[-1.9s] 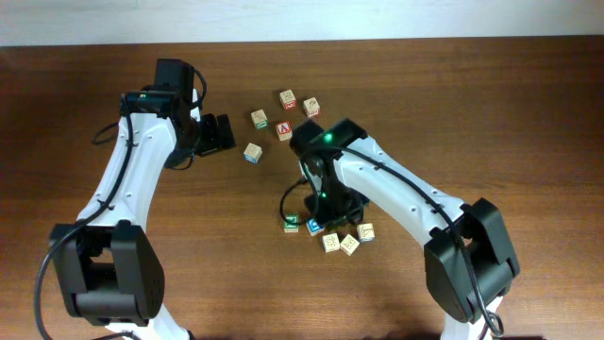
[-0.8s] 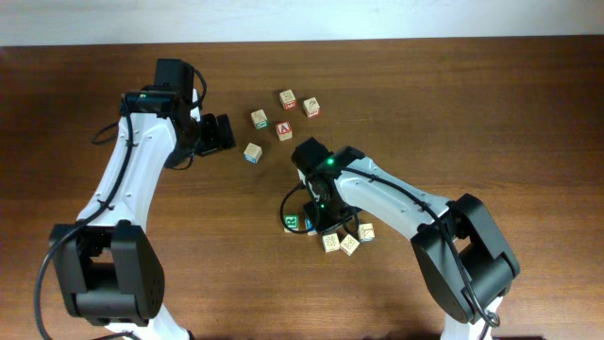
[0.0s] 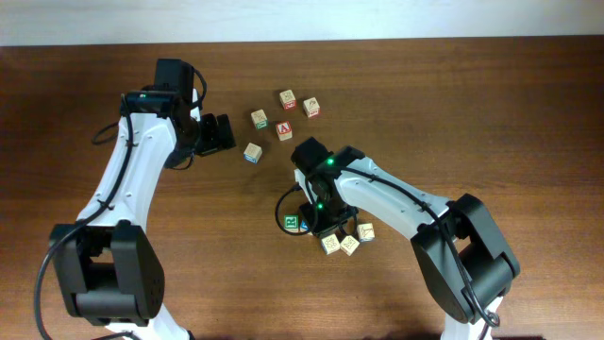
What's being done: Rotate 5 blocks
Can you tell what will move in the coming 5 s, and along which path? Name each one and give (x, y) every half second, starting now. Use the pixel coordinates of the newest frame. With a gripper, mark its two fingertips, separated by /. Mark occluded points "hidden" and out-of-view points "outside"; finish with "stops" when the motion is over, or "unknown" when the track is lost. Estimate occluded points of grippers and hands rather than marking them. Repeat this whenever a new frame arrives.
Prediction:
pale wooden block: (330, 244) (330, 244) (330, 244) (330, 244) (330, 245) (331, 245) (335, 243) (335, 242) (334, 244) (335, 243) (328, 230)
robot's right gripper: (320, 232)/(323, 230) (318, 224)/(321, 222) (321, 230)/(328, 225) (319, 240)/(337, 230) (318, 245)/(339, 233) (322, 246)/(334, 240) (329, 233)/(342, 227) (323, 243)/(347, 236) (326, 245)/(344, 241) (328, 244)/(344, 238) (323, 233)/(336, 222)

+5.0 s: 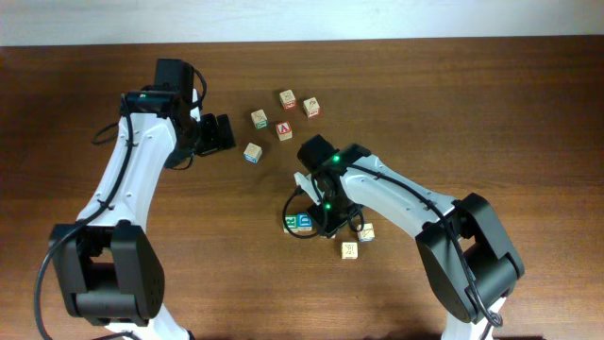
pale wooden block: (349, 250) (349, 250) (349, 250) (349, 250) (349, 250) (349, 250) (349, 250) (348, 239) (347, 222) stops
robot's right gripper: (323, 233)/(336, 222) (321, 226)/(334, 214) (319, 225)/(336, 210) (323, 214)/(347, 205) (337, 243)/(365, 240) (336, 253)/(361, 251) (339, 253)/(358, 252) (343, 236)/(356, 235) (341, 219)/(354, 218) (338, 219)/(356, 216) (363, 215)/(387, 215)

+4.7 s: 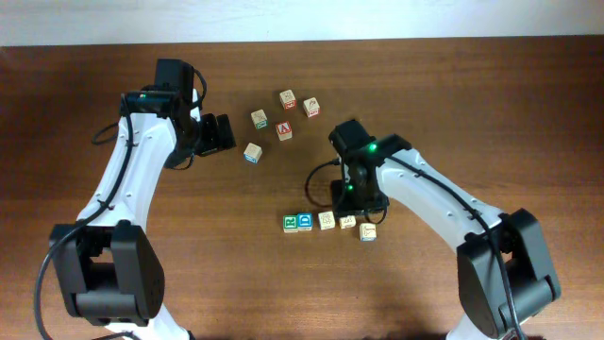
pale wooden block: (327, 220) (327, 220) (327, 220) (327, 220) (324, 220) (320, 221) (319, 221) (317, 221) (313, 222) stops
pale wooden block: (347, 220) (347, 220) (347, 220) (347, 220) (343, 221) (335, 223) (333, 223) (332, 223) (328, 223) stops
pale block with blue side: (368, 232) (368, 232) (369, 232) (367, 227) (359, 219) (352, 221) (351, 220) (350, 220) (344, 222) stops
robot's right gripper: (340, 212)/(359, 210) (362, 224)/(385, 224) (361, 232)/(380, 231) (360, 225)/(373, 225) (354, 215)/(366, 214) (343, 219)/(357, 219) (348, 215)/(366, 215) (364, 214)/(378, 212) (353, 224)/(366, 222) (339, 197)/(355, 194) (301, 198)/(313, 197)

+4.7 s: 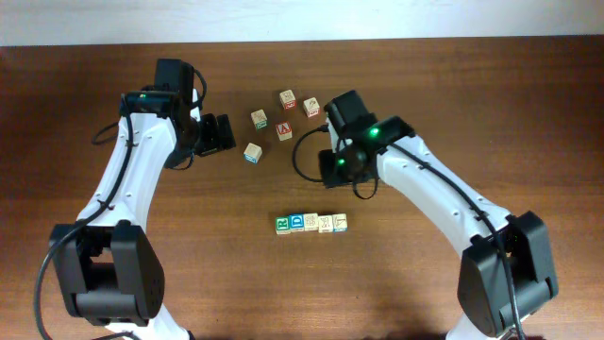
robot's left gripper: (187, 155)/(229, 141) (187, 155)/(229, 141) (187, 155)/(229, 141) (187, 155)/(229, 141) (187, 155)/(229, 141) (187, 155)/(229, 141) (187, 155)/(229, 141) (213, 152)/(213, 152) (253, 197)/(253, 197) (264, 221)/(264, 221) (278, 220)/(278, 220)
robot's right gripper: (322, 178)/(337, 175) (304, 201)/(311, 201) (308, 209)/(308, 209) (307, 210)/(308, 210) (307, 212)/(308, 212) (308, 164)/(318, 164) (354, 143)/(365, 143) (386, 164)/(395, 164) (372, 206)/(372, 206) (368, 212)/(369, 212) (366, 222)/(366, 222)

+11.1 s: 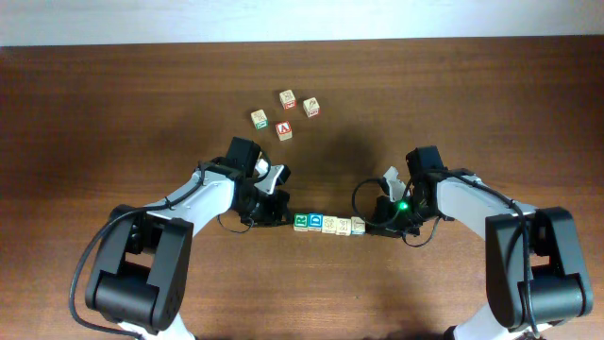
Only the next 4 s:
green R block: (301, 223) (302, 223) (302, 223) (301, 222) (299, 221) (294, 220) (289, 219) (282, 217) (279, 214)
blue D block: (315, 222) (316, 223) (316, 223) (315, 222) (313, 221) (309, 220) (303, 218) (295, 215) (292, 212)
pale wooden block: (329, 225) (330, 225) (330, 225) (329, 224) (327, 223) (323, 222) (317, 220) (309, 214) (306, 211)
pale wooden block: (343, 227) (344, 227) (344, 228) (344, 227) (342, 225) (337, 224) (332, 222) (323, 214) (320, 209)
pale block with blue side: (358, 226) (358, 226) (359, 227) (358, 226) (357, 224) (352, 223) (347, 221) (338, 211) (334, 205)
robot's left gripper: (292, 221)/(292, 221) (292, 221)/(292, 221) (292, 220)/(292, 220) (292, 220)/(292, 220) (290, 219)/(290, 219) (287, 218)/(287, 218) (283, 217)/(283, 217) (277, 216)/(277, 216) (274, 216)/(274, 216)
robot's right gripper: (367, 230)/(367, 230) (374, 229)/(374, 229) (372, 227)/(372, 227) (368, 228)/(368, 228) (365, 225)/(365, 225) (361, 227)/(362, 227) (356, 222)/(356, 222) (346, 212)/(346, 212) (341, 204)/(341, 204)

